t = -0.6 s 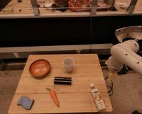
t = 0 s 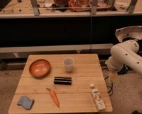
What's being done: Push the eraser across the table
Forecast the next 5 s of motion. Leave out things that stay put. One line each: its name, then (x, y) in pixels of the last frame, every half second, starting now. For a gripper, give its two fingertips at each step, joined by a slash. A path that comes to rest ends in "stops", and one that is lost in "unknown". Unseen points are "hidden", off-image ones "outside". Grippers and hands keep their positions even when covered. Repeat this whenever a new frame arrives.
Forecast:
robot's right gripper: (109, 82)/(105, 66) (109, 82)/(105, 66) (109, 82)/(104, 66) (100, 80)/(95, 64) (92, 79)/(87, 64) (86, 80)/(80, 65) (82, 81)/(76, 67) (80, 81)/(73, 68) (79, 82)/(72, 68) (78, 81)/(72, 71) (76, 77)/(74, 74)

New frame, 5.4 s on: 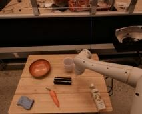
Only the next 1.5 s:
black striped eraser: (63, 81) (63, 81) (60, 81) (56, 82)
robot's right gripper: (76, 76)/(75, 75) (74, 77)/(74, 76) (71, 78)/(71, 77) (67, 79)/(66, 79)

